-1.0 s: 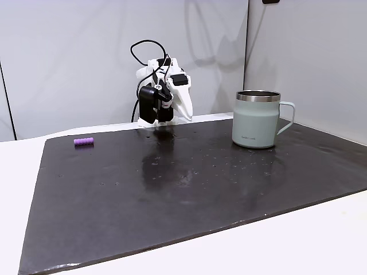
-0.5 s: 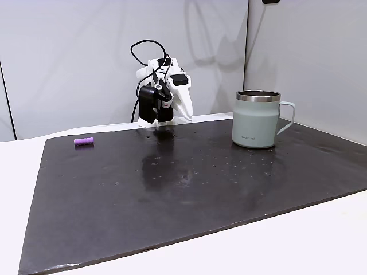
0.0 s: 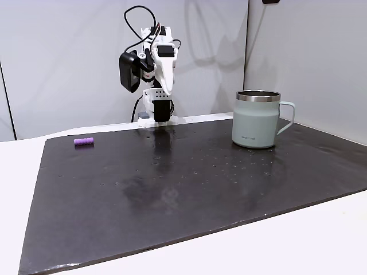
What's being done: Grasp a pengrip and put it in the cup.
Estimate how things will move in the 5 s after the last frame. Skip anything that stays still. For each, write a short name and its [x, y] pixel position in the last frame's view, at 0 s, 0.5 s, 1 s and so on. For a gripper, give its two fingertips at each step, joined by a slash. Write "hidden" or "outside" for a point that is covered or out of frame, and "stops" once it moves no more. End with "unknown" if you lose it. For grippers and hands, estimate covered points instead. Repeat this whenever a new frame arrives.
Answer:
purple pen grip: [84, 141] [84, 141] [84, 141] [84, 141] [84, 141] [84, 140] [87, 133] [85, 106] [113, 64] [178, 52] [224, 53]
white robot gripper: [169, 95]/[169, 93] [139, 73]/[139, 72] [102, 82]/[105, 81] [87, 104]/[91, 104] [85, 127]/[88, 124] [84, 140]/[86, 136] [83, 136]/[85, 133] [83, 107]/[84, 105] [110, 64]/[111, 63] [177, 52]/[175, 51] [224, 53]/[220, 53]

